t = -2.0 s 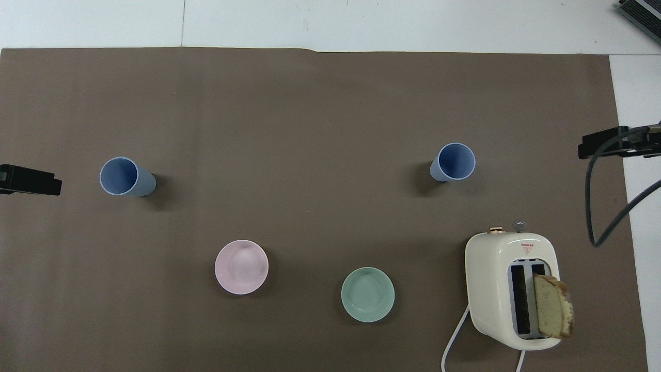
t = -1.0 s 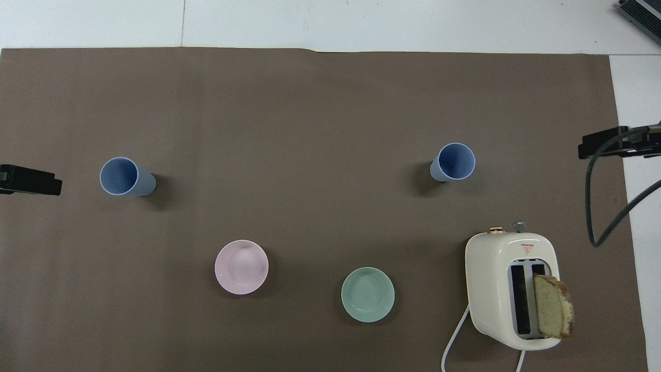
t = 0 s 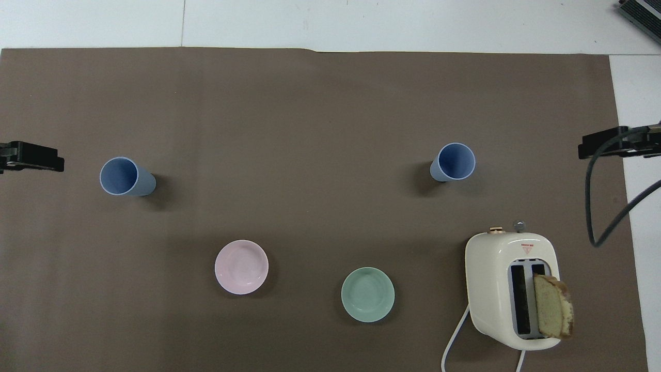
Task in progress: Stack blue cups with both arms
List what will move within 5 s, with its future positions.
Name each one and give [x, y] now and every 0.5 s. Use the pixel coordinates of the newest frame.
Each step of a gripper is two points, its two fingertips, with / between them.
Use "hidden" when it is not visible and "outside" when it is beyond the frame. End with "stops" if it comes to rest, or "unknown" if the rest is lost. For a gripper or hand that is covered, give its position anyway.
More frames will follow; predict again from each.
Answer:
blue cup: [127, 178] [127, 178] [127, 178] [127, 177] [131, 160] [171, 140] [262, 147] [300, 162] [310, 175] stops
robot's left gripper: [55, 166]/outside [83, 148]/[39, 163] [112, 163]/[75, 179] [116, 171]/[93, 181] [106, 162]/[104, 163] [143, 141]/[141, 142] [250, 150]/[249, 151] [287, 163]/[285, 164] [292, 175]/[291, 175] [294, 166]/[274, 176] [220, 139]/[176, 152]

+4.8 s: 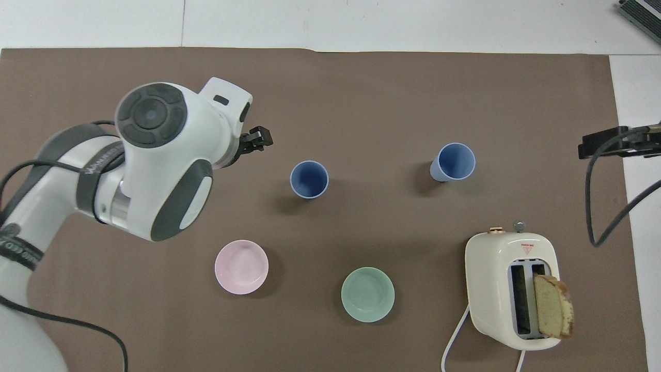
blue cup: [452, 163] [452, 163] [452, 163] [452, 163] [452, 163] [452, 163] [445, 153] [438, 148] [393, 140] [339, 150] [315, 157]
robot's left gripper: [261, 144]/[222, 159] [173, 144]/[126, 152] [109, 166]/[57, 164] [62, 181]/[2, 177] [57, 185]/outside stops
robot's right gripper: [645, 149]/[584, 151] [637, 150]/[577, 151] [586, 150]/[536, 151] [528, 139]/[486, 141] [500, 143]/[461, 144] [483, 148]/[451, 150] [461, 150]/[457, 151] [457, 147]/[455, 147] [410, 144]/[408, 143] [356, 155]/[354, 155] [336, 159]/[334, 159]

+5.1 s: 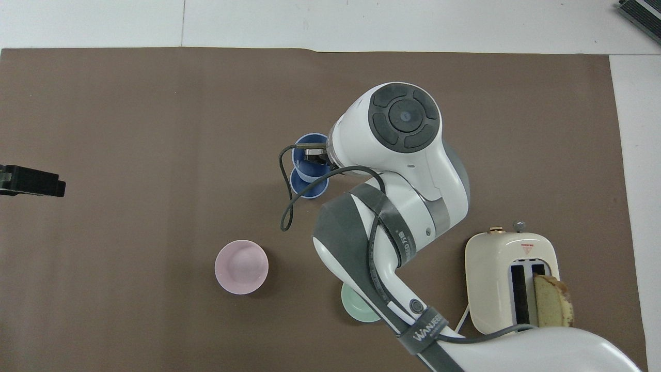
blue cup: [312, 158] [311, 159] [308, 166] [308, 169] [309, 172] [309, 177] stops
robot's right gripper: [335, 160]/[332, 160] [332, 161]/[330, 161] [329, 170]/[327, 170] [328, 171]/[326, 171] [328, 174]/[326, 174] [335, 176]/[321, 175] [350, 171]/[313, 169] [408, 149]/[364, 143] [498, 134]/[448, 133] [565, 140]/[508, 140] [601, 144]/[542, 145]

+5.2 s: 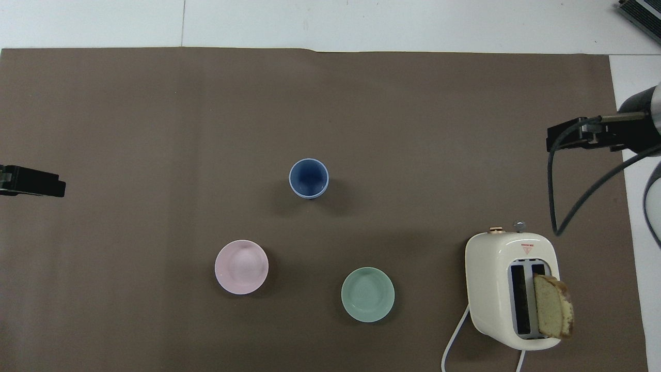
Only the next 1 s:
robot's right gripper: [612, 143]/[552, 144] [625, 143]/[565, 145] [622, 143]/[562, 145]

